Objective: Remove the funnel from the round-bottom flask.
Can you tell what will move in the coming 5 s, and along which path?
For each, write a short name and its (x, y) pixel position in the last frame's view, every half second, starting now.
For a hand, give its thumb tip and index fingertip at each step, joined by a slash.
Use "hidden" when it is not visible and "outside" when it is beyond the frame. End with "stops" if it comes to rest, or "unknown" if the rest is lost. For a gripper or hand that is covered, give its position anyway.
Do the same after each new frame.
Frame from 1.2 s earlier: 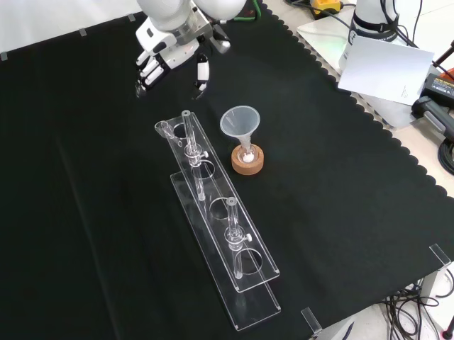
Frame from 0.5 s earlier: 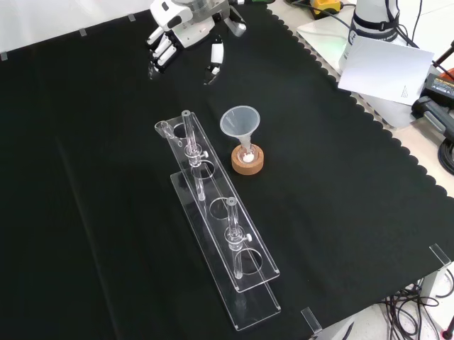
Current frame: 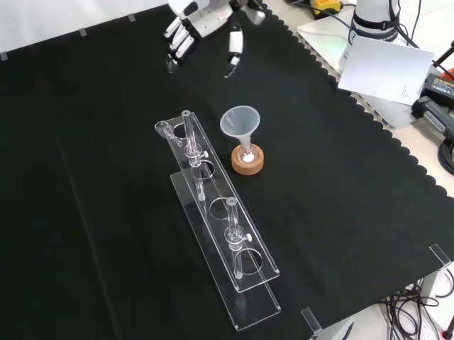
translucent plastic funnel: (241, 126) (241, 126) (241, 126) (241, 126) (241, 126) (241, 126) (242, 127) (245, 120) (247, 111) (249, 103) (250, 94)
white five-fingered robot hand: (226, 76)/(172, 71) (249, 86)/(190, 85) (272, 96)/(208, 100) (282, 107)/(216, 115) (284, 119)/(219, 132) (281, 127)/(218, 142) (275, 129)/(218, 144) (268, 127)/(223, 135) (268, 121)/(226, 126) (271, 114)/(229, 118) (274, 107)/(231, 110)

